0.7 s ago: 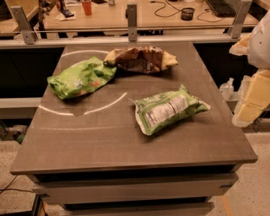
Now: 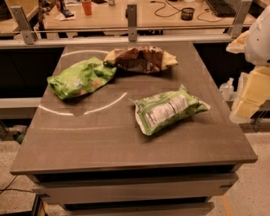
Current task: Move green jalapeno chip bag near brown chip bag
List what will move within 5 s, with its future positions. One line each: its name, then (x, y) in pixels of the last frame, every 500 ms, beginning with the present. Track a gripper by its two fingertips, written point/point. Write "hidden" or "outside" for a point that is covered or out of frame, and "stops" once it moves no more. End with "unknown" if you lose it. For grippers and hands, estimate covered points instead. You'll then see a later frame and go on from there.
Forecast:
green jalapeno chip bag: (168, 110) (168, 110) (168, 110) (168, 110) (168, 112) (171, 111) (176, 108) (195, 86) (203, 59) (201, 36) (191, 23)
robot gripper: (235, 121)/(227, 49) (222, 120)/(210, 56) (210, 119)/(193, 63) (199, 120)/(180, 73) (191, 122)/(176, 87) (187, 121)/(176, 95) (190, 115)/(184, 94) (208, 96)/(207, 75) (216, 72)/(219, 51) (214, 49)/(217, 30) (202, 34)/(204, 17)

